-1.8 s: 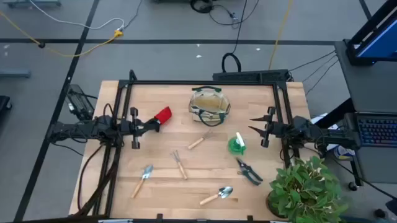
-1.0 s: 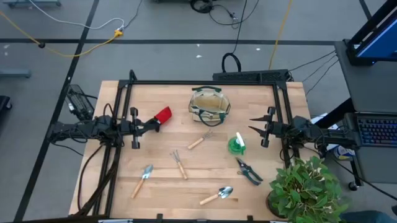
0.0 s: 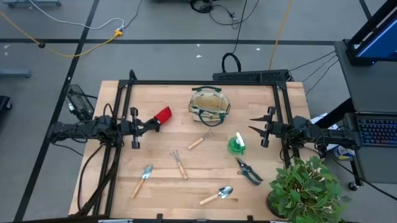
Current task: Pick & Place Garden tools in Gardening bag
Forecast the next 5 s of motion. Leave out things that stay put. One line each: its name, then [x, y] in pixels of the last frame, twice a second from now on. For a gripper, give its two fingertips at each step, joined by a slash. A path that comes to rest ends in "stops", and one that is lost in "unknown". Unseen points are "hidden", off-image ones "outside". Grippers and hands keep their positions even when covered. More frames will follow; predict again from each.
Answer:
robot's left gripper: [154, 126]/[155, 127] [154, 126]/[155, 127] [154, 126]/[155, 127] [154, 126]/[155, 127] [154, 126]/[155, 127] [154, 125]/[154, 126] [153, 121]/[153, 123] [149, 110]/[150, 115] [158, 105]/[161, 113] [167, 107]/[169, 115] [169, 108]/[171, 116]
robot's right gripper: [249, 126]/[250, 120] [249, 126]/[250, 120] [249, 126]/[250, 120] [249, 126]/[250, 120] [249, 126]/[250, 120] [249, 126]/[250, 120] [250, 120]/[252, 115] [249, 120]/[249, 113] [234, 128]/[234, 121] [247, 139]/[245, 130] [244, 142]/[240, 135]

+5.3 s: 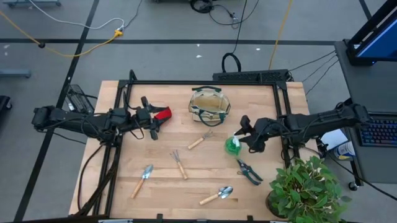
green spray bottle: [233, 145] [229, 146] [232, 147] [233, 150] [233, 153] [233, 154] [230, 151] [227, 148] [224, 142] [224, 126] [224, 111]
robot's right gripper: [238, 140]/[235, 135] [236, 142]/[232, 137] [237, 141]/[234, 137] [240, 143]/[238, 140] [239, 148]/[238, 141] [241, 149]/[240, 141] [239, 156]/[234, 146] [238, 153]/[236, 151] [225, 137]/[225, 135] [224, 99]/[225, 98] [228, 102]/[229, 101]

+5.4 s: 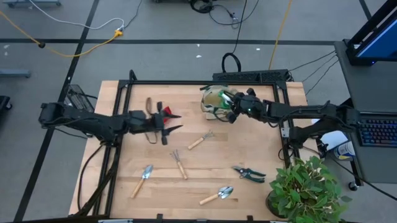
green spray bottle: [225, 98] [225, 98] [226, 98] [226, 98] [228, 99] [225, 110] [221, 112] [221, 112] [226, 114] [228, 114] [230, 114]
beige gardening bag: [219, 103] [220, 103] [220, 103] [221, 103] [221, 105] [216, 110] [213, 112] [215, 111] [220, 111] [224, 111] [226, 111]
robot's left gripper: [183, 117]/[184, 125] [209, 111]/[208, 119] [210, 102]/[209, 109] [206, 111]/[206, 112] [203, 114]/[203, 114] [199, 115]/[199, 115] [199, 115]/[199, 116] [199, 114]/[199, 114] [202, 111]/[202, 112] [202, 111]/[201, 112] [209, 109]/[209, 111]
robot's right gripper: [228, 100]/[229, 99] [228, 100]/[229, 99] [228, 100]/[229, 99] [228, 100]/[230, 99] [236, 98]/[238, 97] [232, 113]/[233, 111] [229, 113]/[230, 111] [230, 107]/[230, 105] [232, 112]/[232, 111] [234, 111]/[234, 110] [236, 111]/[236, 109]

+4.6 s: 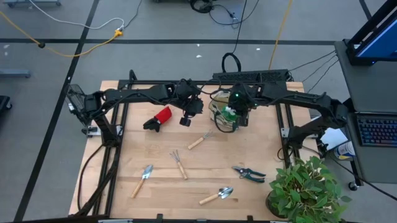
robot's left gripper: [202, 111]/[201, 113] [212, 109]/[211, 110] [217, 108]/[214, 115] [218, 102]/[215, 109] [214, 106]/[213, 108] [207, 111]/[207, 111] [202, 110]/[202, 111] [203, 111]/[203, 111] [202, 109]/[202, 109] [202, 108]/[202, 109] [198, 108]/[197, 108]

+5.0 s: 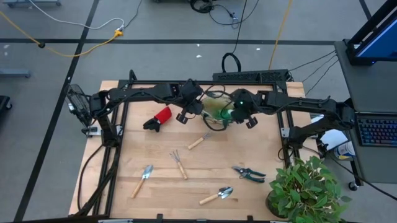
green spray bottle: [226, 115] [218, 112] [212, 111] [210, 110] [210, 110] [209, 109] [210, 109] [210, 108] [209, 107] [204, 106] [198, 105]
beige gardening bag: [218, 110] [216, 109] [214, 107] [212, 105] [213, 105] [215, 106] [216, 106] [216, 106] [214, 105] [211, 105] [207, 105]
robot's left gripper: [198, 108]/[197, 108] [199, 107]/[199, 107] [203, 107]/[202, 109] [201, 101]/[199, 106] [210, 100]/[211, 108] [214, 104]/[215, 111] [210, 103]/[212, 110] [209, 104]/[210, 107] [207, 102]/[208, 105] [203, 101]/[203, 103] [193, 100]/[194, 102]
robot's right gripper: [234, 111]/[233, 109] [226, 109]/[225, 107] [218, 108]/[218, 106] [218, 107]/[217, 102] [221, 106]/[221, 101] [227, 110]/[227, 105] stops

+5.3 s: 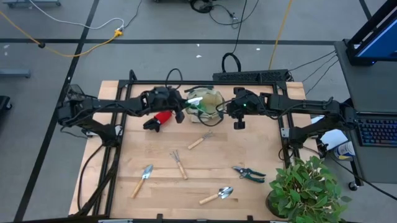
red and black glove: [158, 119] [158, 119] [158, 119] [158, 119] [158, 119] [159, 117] [164, 105] [182, 97] [208, 98] [210, 100] [207, 102]
robot's left gripper: [190, 102]/[191, 103] [189, 102]/[190, 105] [186, 99]/[189, 105] [171, 106]/[174, 113] [160, 115]/[165, 120] [162, 116]/[165, 119] [166, 112]/[166, 112] [180, 89]/[180, 90] [214, 97]/[214, 97] [207, 101]/[207, 102] [204, 103]/[204, 103]
robot's right gripper: [226, 110]/[226, 106] [225, 109]/[225, 105] [222, 115]/[222, 111] [216, 135]/[213, 126] [217, 145]/[214, 136] [217, 145]/[214, 136] [217, 145]/[214, 136] [217, 142]/[215, 133] [218, 143]/[216, 134] [218, 143]/[216, 134] [218, 138]/[216, 129]

